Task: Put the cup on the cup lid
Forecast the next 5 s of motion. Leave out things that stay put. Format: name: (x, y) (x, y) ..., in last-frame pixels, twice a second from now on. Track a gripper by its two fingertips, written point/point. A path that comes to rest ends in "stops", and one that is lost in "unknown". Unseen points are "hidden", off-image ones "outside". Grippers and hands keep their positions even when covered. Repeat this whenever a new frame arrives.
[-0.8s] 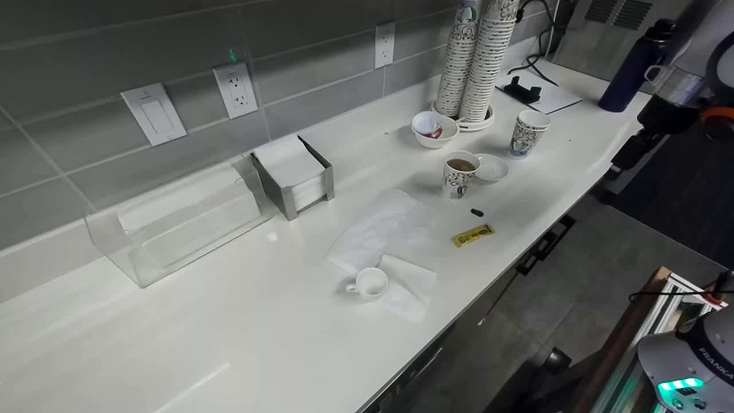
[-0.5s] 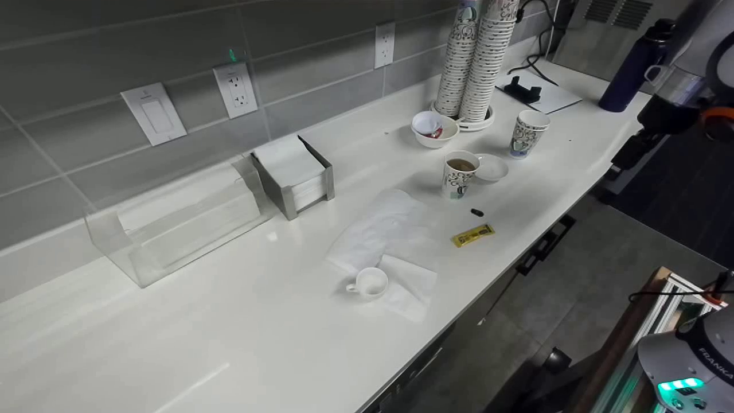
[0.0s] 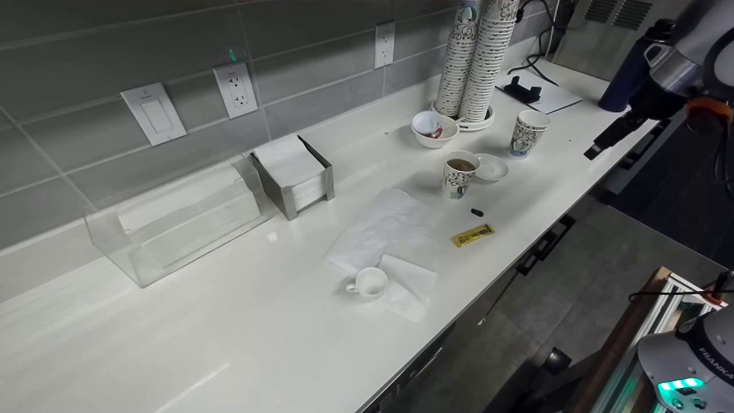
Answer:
patterned paper cup: (526, 134) (526, 134) (526, 134) (527, 134) (527, 134) (529, 133) (531, 130) (537, 121) (531, 132) (515, 142) (501, 148)
gripper: (609, 145)/(589, 157) (564, 122)/(548, 139) (547, 113)/(531, 131) (542, 110)/(525, 129) (529, 113)/(514, 131) (526, 123)/(516, 135) (527, 127)/(525, 129) (536, 118)/(536, 119) (543, 129)/(543, 130) (516, 142)/(516, 143) (505, 150)/(505, 151)

